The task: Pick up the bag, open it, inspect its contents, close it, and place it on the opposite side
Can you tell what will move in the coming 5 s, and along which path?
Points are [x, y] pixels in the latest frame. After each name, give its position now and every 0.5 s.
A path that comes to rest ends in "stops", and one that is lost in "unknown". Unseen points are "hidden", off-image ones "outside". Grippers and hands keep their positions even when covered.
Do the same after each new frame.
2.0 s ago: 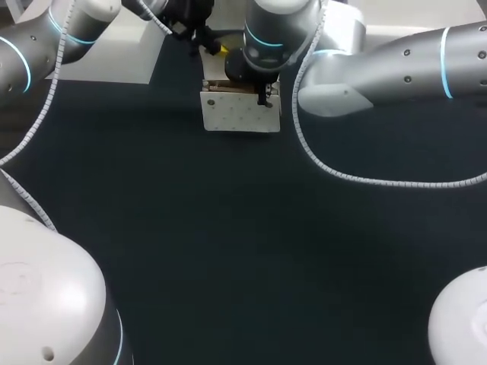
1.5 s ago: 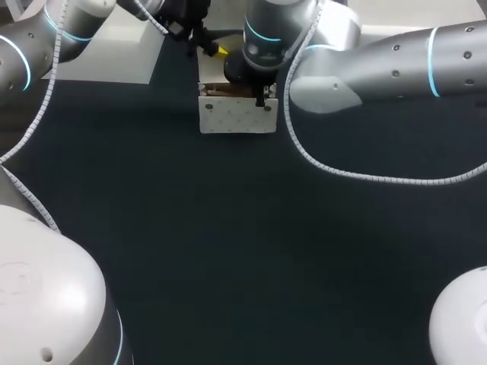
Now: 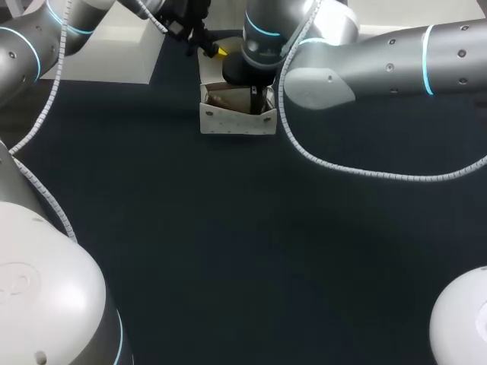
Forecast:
white handbag: [237, 93] [237, 94] [237, 96] [237, 100] [237, 103] [237, 103] [236, 106] [236, 109] stops
robot's left gripper: [223, 52] [223, 50] [224, 55] [224, 60] [226, 71] [226, 72] [228, 75] [229, 82] stops
robot's right gripper: [254, 95] [254, 84] [256, 73] [254, 82] [255, 108] [257, 108] [255, 122] [257, 126] stops

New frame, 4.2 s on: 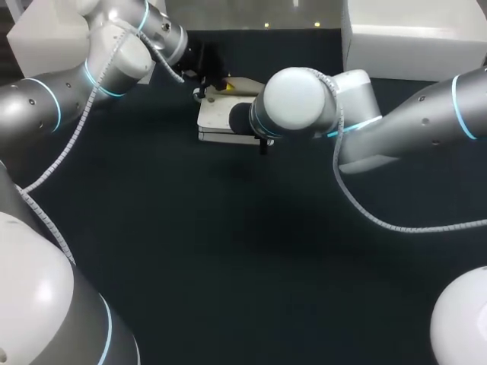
robot's left gripper: [230, 84] [230, 85] [229, 86] [228, 96] [227, 92] [227, 94] [224, 102] [225, 107] [222, 102] [222, 109] [222, 111]

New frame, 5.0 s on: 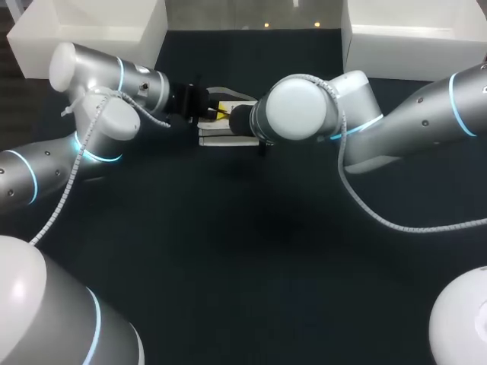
robot's left gripper: [222, 111] [222, 109] [220, 111] [224, 108] [224, 108] [222, 101] [209, 96] [191, 96] [185, 95] stops
robot's right gripper: [259, 124] [259, 124] [258, 124] [258, 124] [258, 124] [258, 124] [262, 112] [265, 96] [265, 90] [270, 87] [270, 87]

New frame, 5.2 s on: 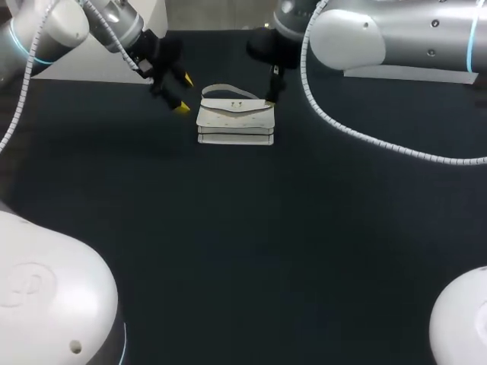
robot's left gripper: [186, 94] [189, 87] [185, 86] [182, 94] [182, 95] [183, 98] [187, 99] [188, 100] [193, 102] [199, 101] [202, 102]
robot's right gripper: [272, 86] [274, 77] [289, 78] [291, 84] [289, 90] [286, 95] [280, 98] [280, 98] [275, 101] [268, 103] [268, 106]

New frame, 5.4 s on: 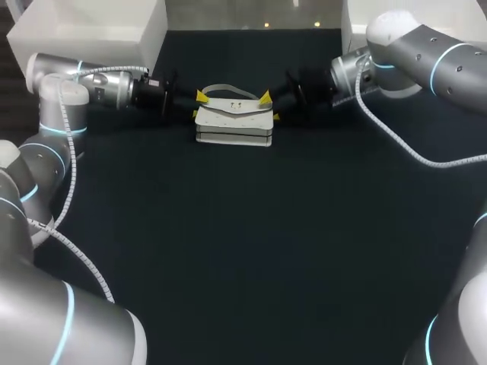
white handbag: [234, 119] [234, 119] [236, 119] [235, 119] [235, 119] [234, 119] [233, 119] [254, 119] [269, 120] [295, 116] [327, 112]
robot's left gripper: [202, 105] [202, 107] [203, 108] [202, 108] [194, 101] [175, 101] [166, 101] [151, 96] [141, 89] [136, 87] [115, 88]
robot's right gripper: [267, 110] [268, 112] [269, 109] [269, 112] [273, 109] [272, 116] [270, 120] [292, 117] [307, 117] [317, 115] [363, 109]

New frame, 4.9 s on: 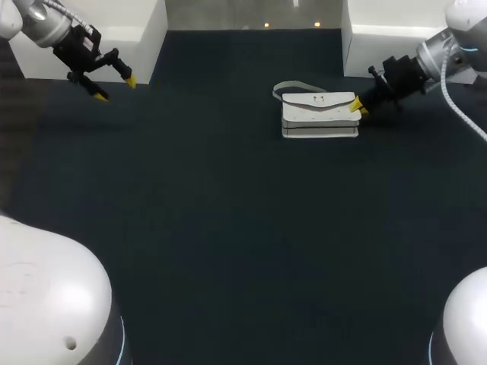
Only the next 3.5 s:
white handbag: [320, 113] [358, 109] [384, 105] [396, 101] [407, 98] [411, 97] stops
robot's left gripper: [118, 88] [107, 85] [102, 85] [103, 87] [106, 86] [109, 85] [110, 82] [107, 81]
robot's right gripper: [355, 110] [395, 107] [421, 103] [433, 98] [446, 94] [449, 94] [459, 91] [444, 86]

